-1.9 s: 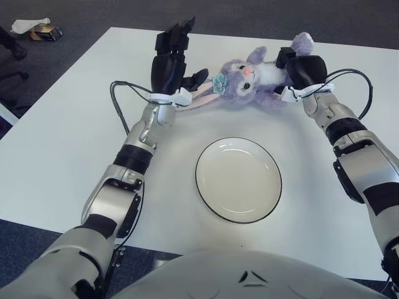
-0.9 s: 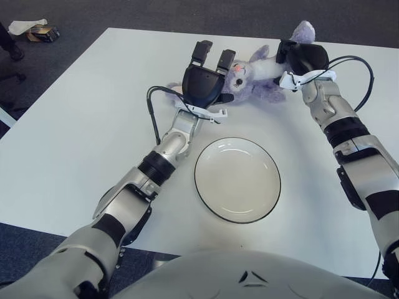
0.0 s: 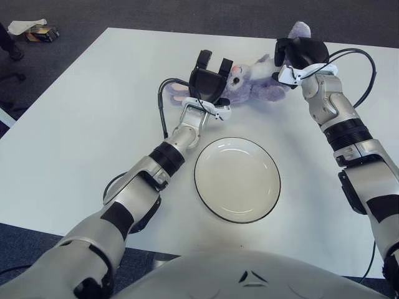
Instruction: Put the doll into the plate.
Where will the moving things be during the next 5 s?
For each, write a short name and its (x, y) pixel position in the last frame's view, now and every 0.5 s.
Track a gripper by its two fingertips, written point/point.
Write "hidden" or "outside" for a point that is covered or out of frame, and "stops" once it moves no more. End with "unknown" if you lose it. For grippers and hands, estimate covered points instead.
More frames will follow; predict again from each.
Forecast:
purple plush rabbit doll: (253, 79) (254, 79) (254, 80) (255, 80) (256, 81) (257, 82) (257, 83) (255, 85) (254, 88) stops
left gripper: (229, 102)/(228, 61) (229, 102)/(226, 62) (228, 102)/(223, 59) (234, 103)/(228, 61) (241, 104)/(236, 63) (245, 105)/(240, 64) (246, 105)/(242, 65) (243, 103)/(240, 69) (236, 103)/(239, 71) (233, 104)/(240, 73) (222, 100)/(232, 71)
right gripper: (273, 76)/(277, 65) (274, 76)/(278, 66) (274, 77)/(278, 69) (273, 78)/(278, 70) (274, 80)/(278, 71) (273, 81)/(277, 73) (272, 83)/(277, 74) (271, 84)/(274, 75) (271, 87)/(274, 78) (270, 88)/(274, 80) (270, 89)/(274, 82)

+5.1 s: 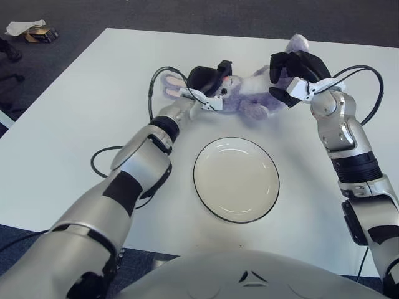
purple plush rabbit doll: (250, 88) (256, 90) (256, 90) (256, 91) (255, 92) (257, 92) stops
left gripper: (219, 98)/(229, 70) (208, 87)/(206, 69) (208, 73)/(210, 57) (210, 72)/(213, 55) (211, 78)/(215, 62) (216, 89)/(223, 65) (220, 96)/(229, 63) (225, 100)/(234, 62) (236, 104)/(243, 63) (249, 108)/(257, 62) (251, 109)/(259, 63)
right gripper: (270, 90)/(274, 82) (276, 90)/(281, 82) (276, 90)/(279, 82) (274, 88)/(278, 80) (272, 90)/(276, 82) (273, 88)/(280, 74) (277, 89)/(285, 62) (283, 92)/(289, 53) (286, 95)/(289, 54) (287, 99)/(288, 57) (283, 105)/(282, 59)

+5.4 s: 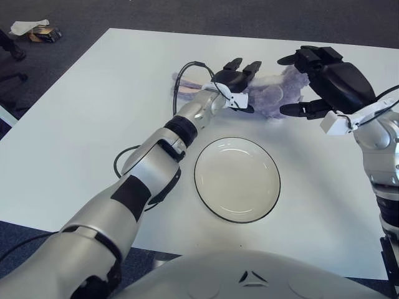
purple plush rabbit doll: (258, 90) (257, 90) (256, 90) (250, 91) (240, 92) (235, 93) (221, 90) (209, 86) (209, 82) (212, 81) (215, 87)
left gripper: (253, 111)/(260, 63) (247, 114)/(258, 68) (241, 116)/(254, 75) (233, 114)/(247, 77) (222, 111)/(236, 79) (216, 110)/(233, 78) (203, 108)/(218, 75) (193, 105)/(205, 72) (194, 102)/(203, 68) (194, 102)/(205, 65) (189, 108)/(205, 70)
right gripper: (281, 110)/(278, 62) (280, 115)/(277, 66) (282, 116)/(279, 65) (283, 116)/(282, 65) (285, 118)/(285, 67) (287, 119)/(287, 67) (294, 116)/(297, 66) (308, 109)/(317, 67) (311, 106)/(326, 80) (293, 109)/(308, 93) (288, 101)/(303, 86)

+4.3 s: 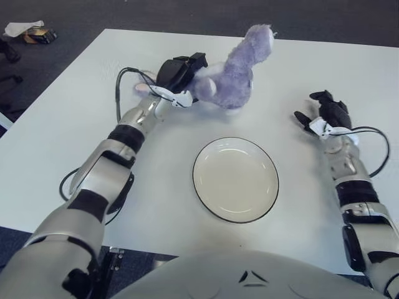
purple plush rabbit doll: (212, 79) (213, 84) (220, 95) (226, 110) (231, 126) (234, 138) (236, 150) (239, 162) (244, 169) (249, 179) (256, 183)
white plate with dark rim: (237, 180) (237, 180) (233, 180) (233, 180) (233, 180) (234, 184) (235, 188) (236, 191) (238, 196) (241, 199) (241, 199)
left gripper: (196, 100)/(206, 64) (190, 105)/(204, 67) (190, 112)/(210, 75) (190, 123)/(216, 88) (190, 134)/(220, 102) (191, 142)/(223, 112) (191, 150)/(226, 122) (192, 158)/(229, 131) (195, 162)/(233, 136) (200, 167)/(242, 143) (204, 168)/(256, 143)
right gripper: (295, 113)/(310, 96) (290, 103)/(305, 88) (286, 101)/(301, 85) (284, 101)/(299, 84) (284, 100)/(298, 84) stops

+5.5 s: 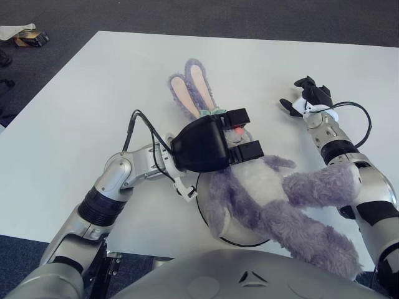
purple plush rabbit doll: (261, 190) (262, 195) (262, 199) (261, 199) (258, 198) (255, 198) stops
left gripper: (208, 174)/(261, 151) (209, 178)/(260, 161) (211, 182)/(259, 169) (212, 183)/(257, 170) (205, 180)/(262, 164) (195, 175)/(269, 157) (195, 173)/(275, 150) (187, 167)/(267, 134) (155, 143)/(235, 103) (128, 112)/(199, 52) (129, 110)/(200, 50)
right gripper: (281, 100)/(295, 84) (281, 100)/(295, 83) (280, 100)/(296, 82) (280, 99)/(297, 81) (281, 99)/(298, 80) stops

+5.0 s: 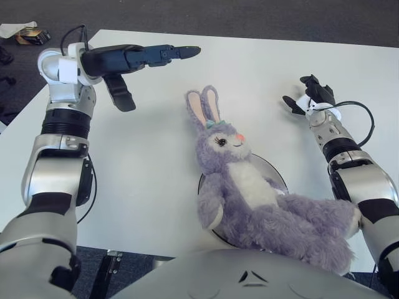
left gripper: (129, 110)/(200, 50) (156, 88)/(188, 76) (170, 82)/(182, 89) (173, 89)/(178, 87) (172, 91)/(175, 86) (166, 89)/(169, 86) (167, 92)/(169, 88) (172, 95)/(173, 90) stops
right gripper: (283, 97)/(300, 79) (289, 90)/(300, 83) (296, 93)/(300, 89) (299, 109)/(296, 99) (297, 118)/(295, 106) (295, 122)/(295, 111) (292, 128)/(292, 117) (289, 134)/(291, 121) (288, 136)/(292, 121) (287, 137)/(291, 121) (286, 138)/(291, 122)

